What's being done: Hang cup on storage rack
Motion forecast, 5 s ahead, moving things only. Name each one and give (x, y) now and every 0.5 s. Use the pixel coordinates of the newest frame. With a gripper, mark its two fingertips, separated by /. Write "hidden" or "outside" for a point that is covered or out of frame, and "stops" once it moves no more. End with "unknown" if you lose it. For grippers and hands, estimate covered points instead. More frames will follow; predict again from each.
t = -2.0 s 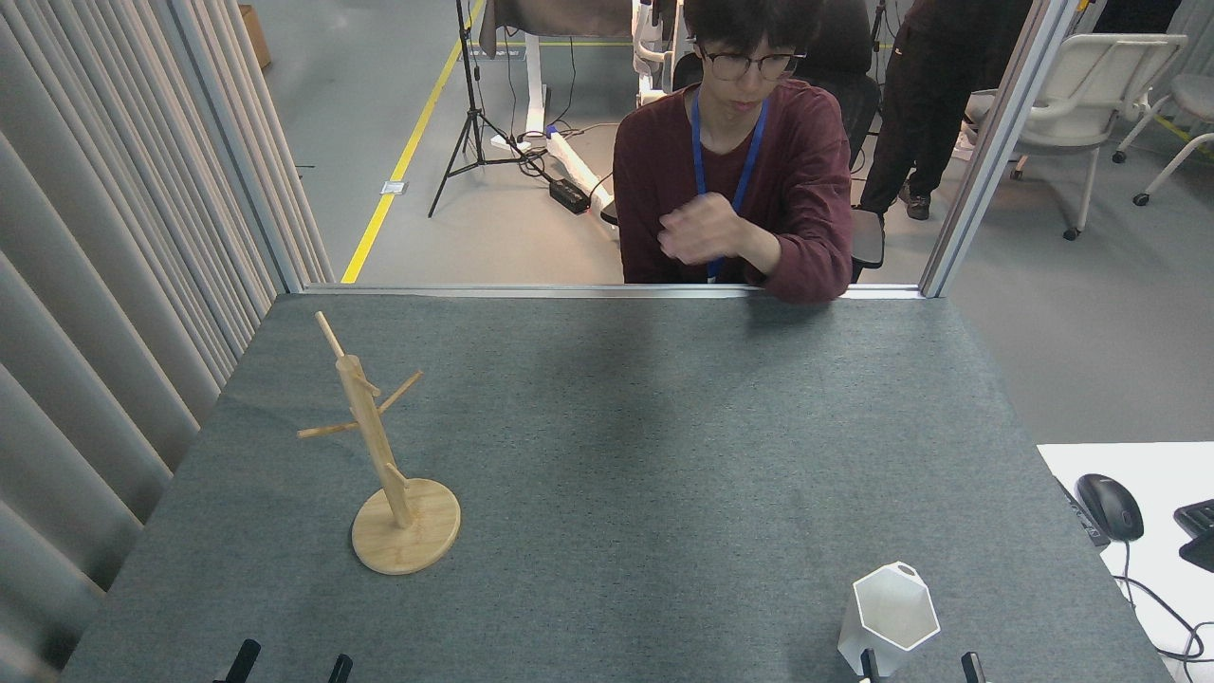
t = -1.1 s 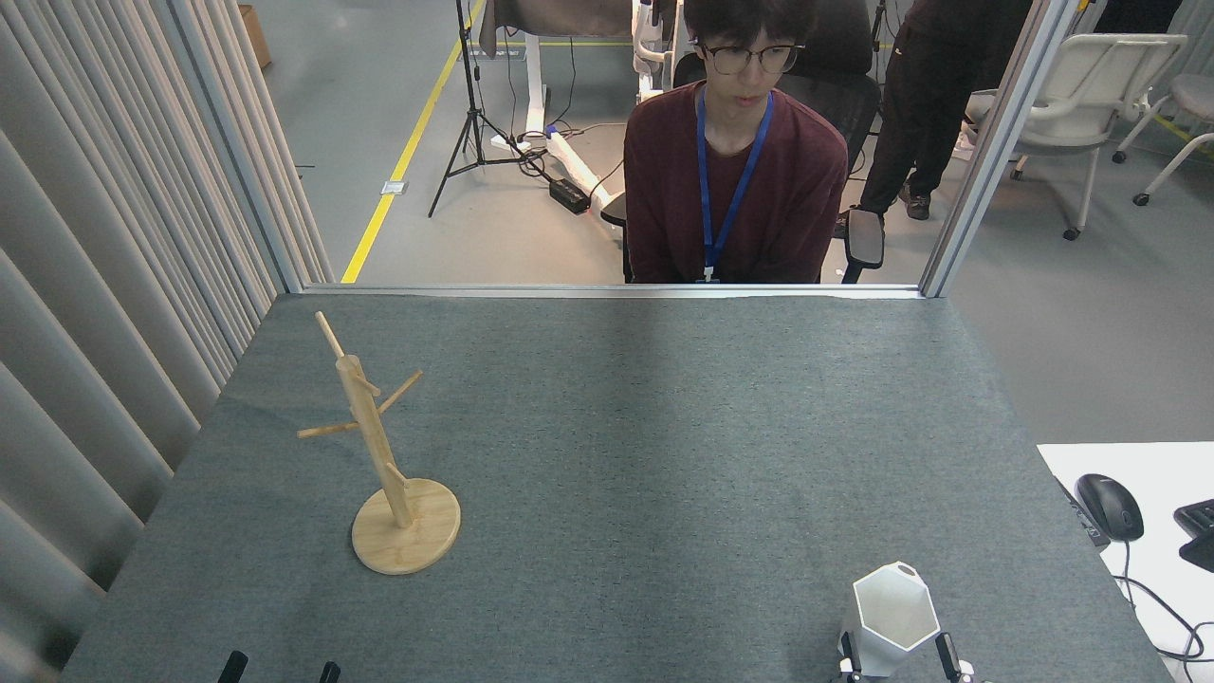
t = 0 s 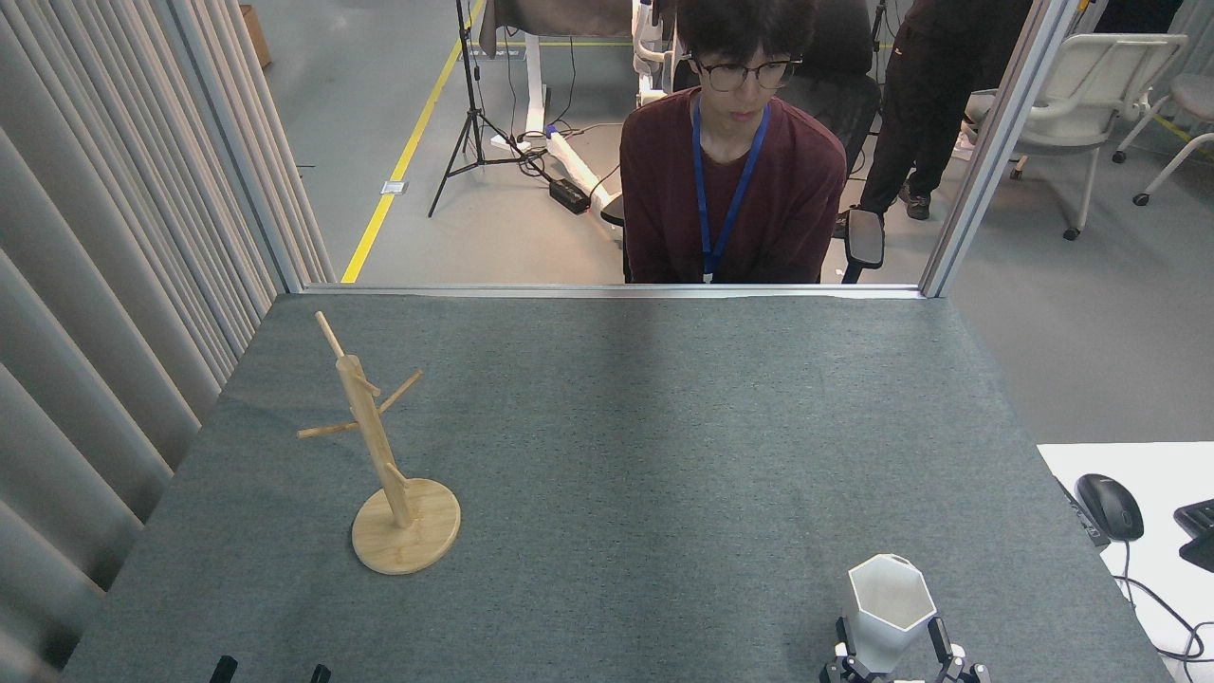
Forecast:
white hexagonal cup: (886, 613) (892, 618) (893, 615) (897, 592) (777, 533) (681, 515) (616, 527) (591, 553) (570, 572) stops
robot's left gripper: (236, 653)/(322, 660) (237, 653)/(323, 660) (236, 654)/(322, 661) (249, 652)/(333, 660) (430, 565)/(506, 598) (548, 568)/(619, 626) (564, 563)/(633, 622) (562, 560)/(632, 618) (561, 558)/(631, 616) (561, 550)/(631, 608) (589, 549)/(606, 563)
robot's right gripper: (925, 617)/(841, 619) (936, 619)/(851, 622) (936, 610)/(854, 610) (914, 580)/(860, 581) (790, 516)/(734, 526) (689, 487)/(634, 503) (621, 507)/(565, 531) (605, 537)/(548, 564) (582, 558)/(524, 589) stops

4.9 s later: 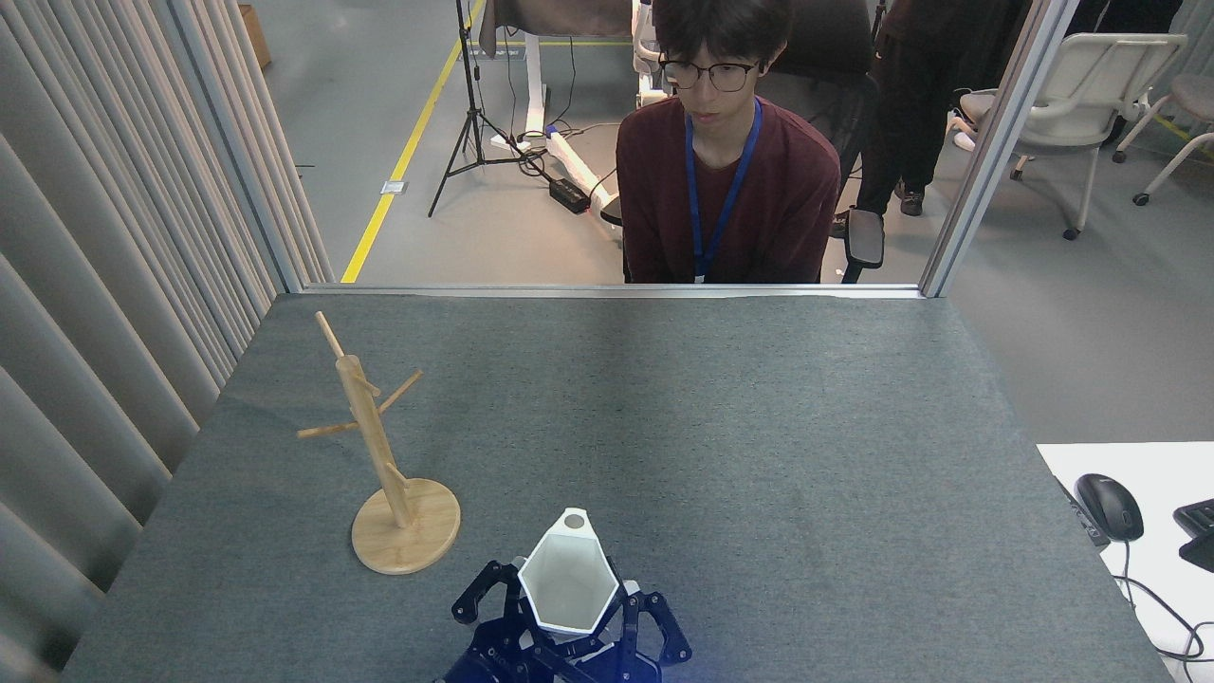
white hexagonal cup: (571, 575) (565, 567) (568, 573) (520, 577) (337, 571) (293, 533) (290, 499) (295, 477) (311, 463) (340, 465) (344, 470)
robot's left gripper: (586, 548)/(612, 569) (584, 545)/(602, 559) (584, 552)/(603, 567) (532, 554)/(554, 568) (345, 547)/(369, 553) (294, 497)/(319, 502) (282, 472)/(310, 477) (282, 451)/(309, 456) (303, 437)/(332, 446) (325, 443)/(360, 455) (313, 444)/(393, 471)
robot's right gripper: (582, 562)/(524, 592) (601, 560)/(513, 607) (608, 522)/(510, 569) (938, 561)/(854, 542) (917, 627)/(827, 625) (914, 626)/(823, 625) stops

